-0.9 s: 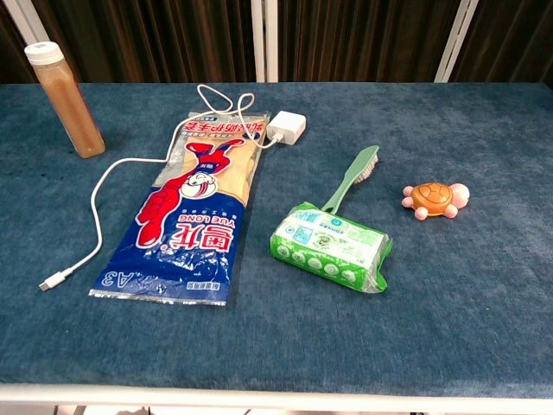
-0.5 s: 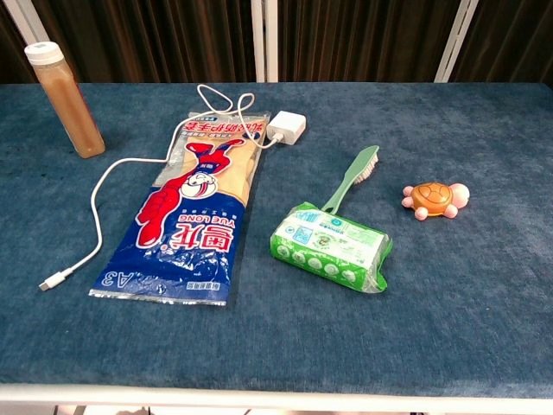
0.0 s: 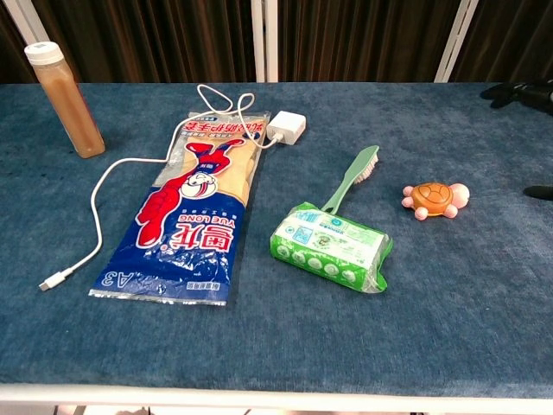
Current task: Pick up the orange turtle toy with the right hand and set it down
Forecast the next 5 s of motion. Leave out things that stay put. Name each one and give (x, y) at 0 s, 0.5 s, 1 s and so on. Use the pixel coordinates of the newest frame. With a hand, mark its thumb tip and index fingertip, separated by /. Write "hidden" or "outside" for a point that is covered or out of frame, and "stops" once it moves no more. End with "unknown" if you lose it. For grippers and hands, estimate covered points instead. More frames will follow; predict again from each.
right robot hand: (524, 191)/(481, 95) (451, 207)/(417, 158) (441, 204)/(415, 174) (431, 202)/(413, 180) (427, 199)/(411, 181) (447, 206)/(403, 146) (432, 209)/(397, 170) (424, 212)/(409, 195) (422, 208)/(402, 181) (437, 208)/(399, 150) (441, 209)/(419, 169)

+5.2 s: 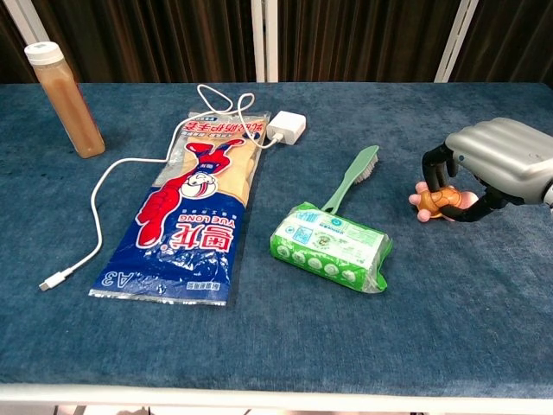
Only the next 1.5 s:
orange turtle toy: (442, 202) (438, 203) (450, 203) (459, 202)
right robot hand: (441, 209)/(433, 189) (434, 209)/(428, 191) (475, 201)/(465, 145) (529, 188)/(512, 76)

